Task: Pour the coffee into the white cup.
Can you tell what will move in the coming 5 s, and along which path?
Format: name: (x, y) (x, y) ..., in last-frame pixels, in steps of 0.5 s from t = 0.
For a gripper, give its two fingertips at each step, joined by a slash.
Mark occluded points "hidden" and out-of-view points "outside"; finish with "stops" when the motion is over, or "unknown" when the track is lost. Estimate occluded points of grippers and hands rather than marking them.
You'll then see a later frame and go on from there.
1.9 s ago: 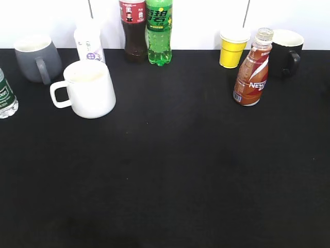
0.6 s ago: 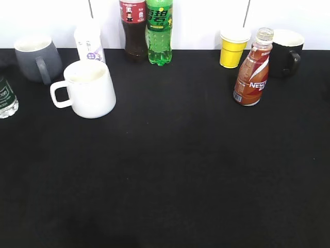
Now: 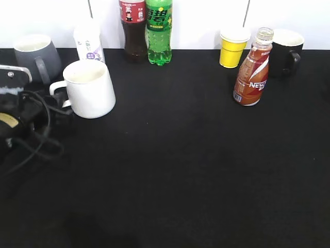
white mug: (88, 89) (86, 85) (117, 101) (119, 103) (119, 103) (119, 103) (145, 106) (195, 97) (223, 83) (228, 89) (229, 91)
Nescafe coffee bottle: (253, 71) (253, 71) (253, 71) (253, 71) (253, 71) (254, 69) (263, 44) (281, 14) (293, 10) (294, 10) (295, 8)
robot's left gripper: (44, 98)/(61, 98) (59, 80)/(62, 80) (103, 79)/(105, 80) (106, 79)/(107, 80) (105, 79)/(107, 80) (105, 79)/(107, 80) (114, 84)/(116, 85) (199, 68)/(201, 70) (205, 50)/(207, 52) (213, 55)/(215, 57) (213, 55)/(215, 57)
robot's right gripper: outside outside outside outside (259, 102)/(285, 95) (234, 81)/(260, 76) (231, 72)/(251, 66) (259, 8)/outside (263, 12)/outside (265, 12)/outside (268, 8)/outside

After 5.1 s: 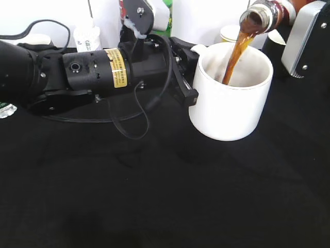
white mug: (229, 91) (228, 92) (227, 89) (149, 79) (108, 80) (104, 94) stops
Nescafe coffee bottle: (295, 8) (292, 7) (294, 10) (290, 17) (287, 28) (289, 24) (281, 49) (269, 73) stops
robot's left gripper: (213, 55)/(215, 57) (212, 57)/(214, 59) (211, 56)/(213, 58) (134, 54)/(136, 55) (86, 63)/(88, 64) (77, 81)/(86, 82) (48, 89)/(60, 91) (42, 77)/(55, 79) (39, 117)/(52, 118) outside outside
robot's right gripper: (269, 8)/outside (271, 6)/outside (266, 7)/outside (261, 20)/(287, 6) (255, 35)/(279, 23) (257, 32)/(282, 21) (255, 57)/(278, 52) (247, 86)/(273, 83) (280, 103)/(311, 99) outside outside

